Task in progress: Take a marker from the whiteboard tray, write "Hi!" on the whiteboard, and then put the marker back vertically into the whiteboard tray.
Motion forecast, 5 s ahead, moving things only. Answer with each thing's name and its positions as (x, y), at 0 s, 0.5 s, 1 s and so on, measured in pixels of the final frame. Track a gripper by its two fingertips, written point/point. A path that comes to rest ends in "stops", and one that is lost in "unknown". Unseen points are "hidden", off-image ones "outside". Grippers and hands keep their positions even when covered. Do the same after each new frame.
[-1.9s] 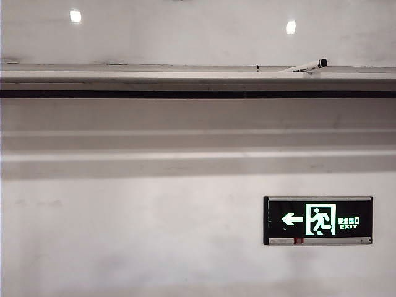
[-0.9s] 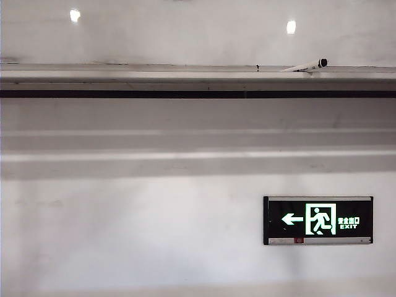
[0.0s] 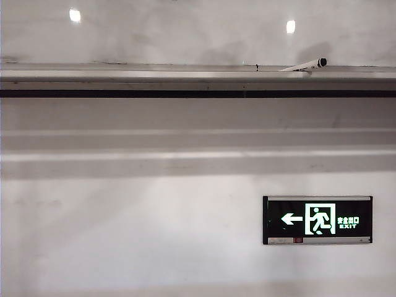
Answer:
white marker with black end: (298, 69) (298, 69) (298, 69) (298, 69) (298, 69) (298, 69) (298, 69) (298, 69) (298, 59) (298, 46) hidden
robot's right gripper: outside (326, 21)/(326, 21) (320, 31)/(333, 35) (315, 54)/(328, 57) (311, 49)/(323, 51) (306, 62)/(319, 65) (307, 65)/(318, 67) (306, 67)/(311, 68) (308, 58)/(312, 59) (317, 10)/(321, 12) outside

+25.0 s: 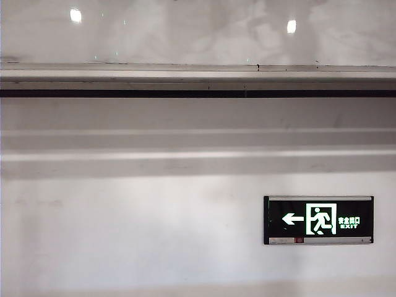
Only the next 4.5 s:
white marker with black end: hidden hidden hidden (285, 42) (281, 56) (277, 64) (272, 68) (269, 70) (271, 69) (274, 68)
robot's right gripper: outside outside outside (293, 27)/(299, 27) (286, 47)/(291, 47) (282, 55)/(287, 55) (279, 59)/(284, 59) (272, 65)/(282, 65) (273, 61)/(281, 61) (276, 57)/(282, 58)

